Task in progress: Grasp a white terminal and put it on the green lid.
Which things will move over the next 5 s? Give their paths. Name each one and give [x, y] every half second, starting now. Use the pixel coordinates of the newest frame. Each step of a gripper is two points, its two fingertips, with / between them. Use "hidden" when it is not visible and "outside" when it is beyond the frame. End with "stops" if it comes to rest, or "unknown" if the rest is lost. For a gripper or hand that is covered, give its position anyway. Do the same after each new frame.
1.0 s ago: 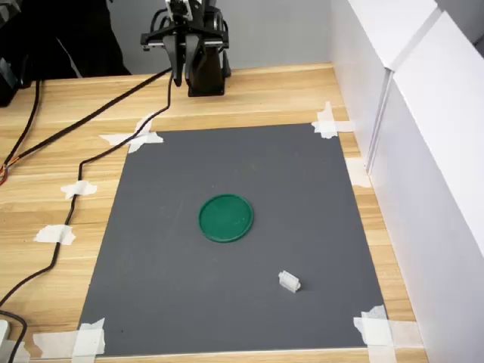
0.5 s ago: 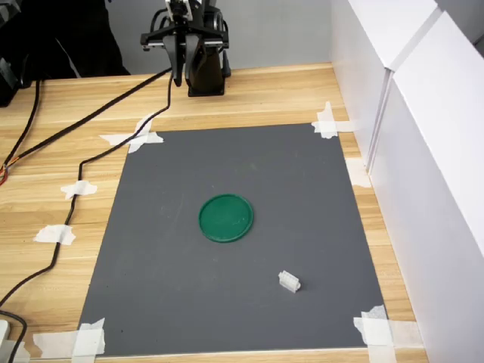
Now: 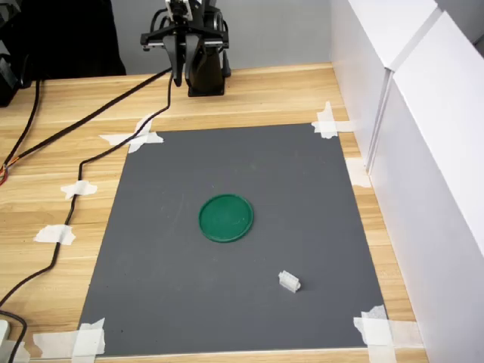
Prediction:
gripper: [190, 87]/[181, 87] [190, 88]/[181, 88] [190, 88]/[181, 89] [191, 85]/[182, 86] [177, 77]/[167, 77] [173, 87]/[159, 88] [194, 127]/[148, 135] [203, 201]/[159, 210] [253, 213]/[212, 225] [296, 246]/[256, 259] [304, 262]/[266, 275]

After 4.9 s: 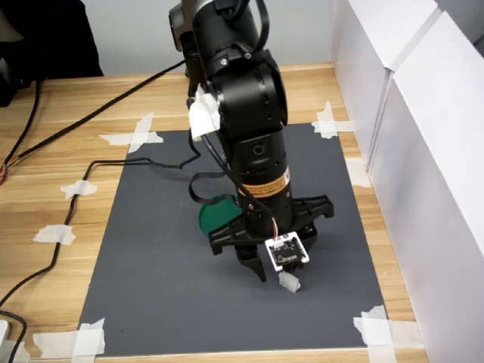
white terminal: [290, 281] [290, 281] [289, 281] [289, 265] [274, 205] [254, 181] [239, 196] [223, 212] stops
gripper: [299, 261]/[260, 274] [306, 273]/[270, 287] [299, 280]/[276, 288] [292, 277]/[286, 280] [285, 212]/[278, 214] [228, 181]/[222, 183] [219, 203]/[211, 206] [237, 207]/[201, 219] [225, 136]/[194, 143] [202, 55]/[197, 55] [209, 85]/[205, 86]

